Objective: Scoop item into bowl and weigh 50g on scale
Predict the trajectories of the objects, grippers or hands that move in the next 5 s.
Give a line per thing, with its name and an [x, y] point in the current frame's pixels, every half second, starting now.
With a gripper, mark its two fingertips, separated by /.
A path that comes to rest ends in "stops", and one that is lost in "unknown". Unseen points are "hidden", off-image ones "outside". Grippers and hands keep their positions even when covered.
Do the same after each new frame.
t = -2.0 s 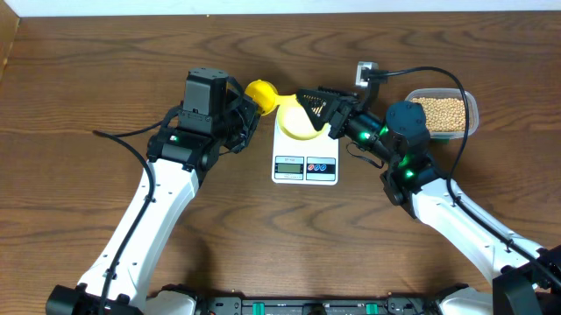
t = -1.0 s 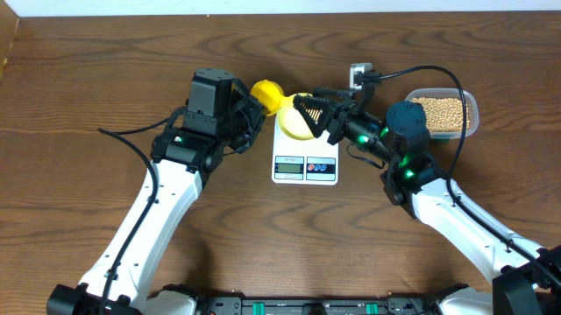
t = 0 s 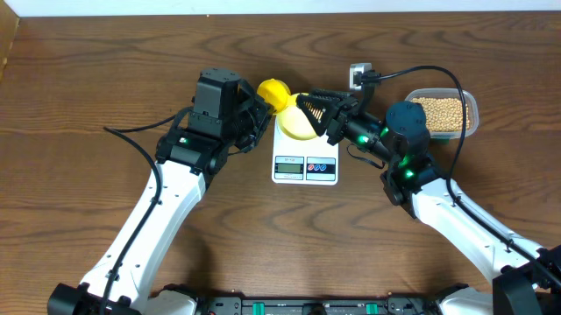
yellow measuring scoop: [282, 97] [282, 97] [282, 96] [286, 95] [298, 96] [310, 96] [323, 99] [342, 103] [364, 102] [378, 101] [380, 101]
robot's left gripper: [270, 108]/[271, 106] [270, 108]/[271, 106] [270, 108]/[271, 106] [268, 113]/[274, 100] [266, 116]/[275, 97] [257, 113]/[268, 94] [252, 114]/[264, 92] [249, 115]/[262, 94] [232, 124]/[247, 97] [202, 143]/[233, 120] [191, 161]/[225, 142]
robot's right gripper: [299, 99]/[309, 94] [301, 98]/[307, 95] [305, 96]/[305, 95] [304, 96]/[304, 96] [305, 95]/[305, 95] [320, 91]/[320, 91] [343, 94]/[343, 94] [360, 101]/[360, 101] [383, 102]/[383, 102] [391, 101]/[391, 101] [393, 100]/[393, 100]

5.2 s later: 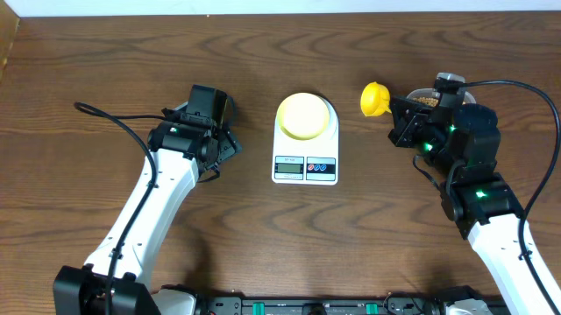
robot's left gripper: [191, 163]/[224, 144] [205, 160]/[242, 147] [216, 159]/[253, 147] [227, 159]/[265, 149] [241, 162]/[278, 154] [250, 161]/[288, 154] [251, 162]/[288, 152] [251, 164]/[287, 154] [254, 169]/[289, 160] [258, 169]/[294, 161] [264, 169]/[300, 162]

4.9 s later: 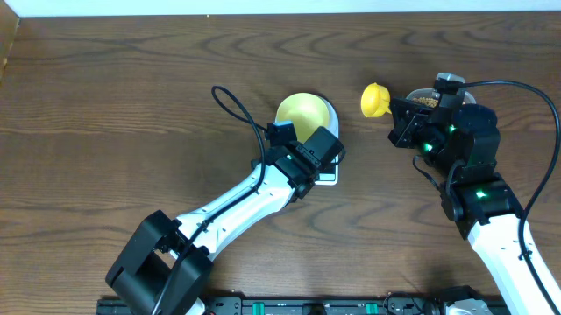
robot's left gripper: [264, 169]/[300, 162] [264, 169]/[300, 162] [264, 168]/[300, 161] [269, 171]/[305, 165] [271, 170]/[306, 165] [270, 170]/[306, 165] [269, 170]/[305, 168] [269, 171]/[304, 168] [268, 171]/[304, 169] [272, 168]/[308, 165] [275, 166]/[310, 163]

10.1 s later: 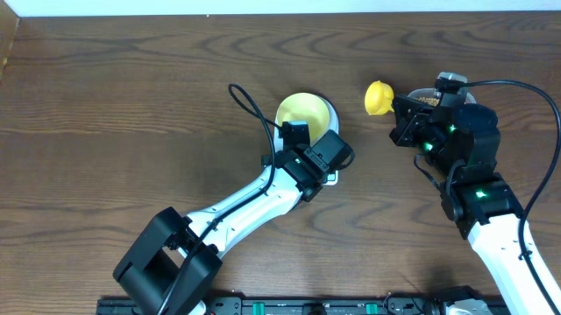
yellow measuring scoop: [383, 101] [384, 100] [385, 100] [385, 100] [386, 100] [388, 101] [383, 111] [383, 118] [384, 127] stops
robot's right gripper: [396, 99]/[396, 99] [397, 99]/[397, 99] [397, 99]/[397, 99] [397, 99]/[397, 99] [397, 98]/[397, 98] [399, 101]/[399, 101] [395, 109]/[395, 109] [394, 115]/[394, 115] [394, 122]/[394, 122] stops

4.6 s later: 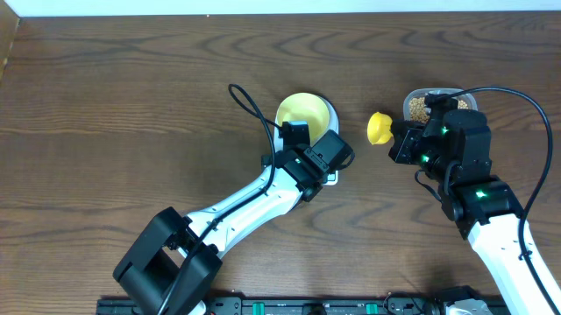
yellow measuring scoop: [384, 129] [387, 127] [391, 128] [395, 129] [395, 129] [396, 127] [396, 118] stops
robot's right gripper: [394, 124]/[394, 124] [397, 122]/[397, 122] [400, 118]/[400, 118] [401, 125]/[401, 125] [401, 125]/[401, 125] [401, 122]/[401, 122] [402, 116]/[402, 116] stops

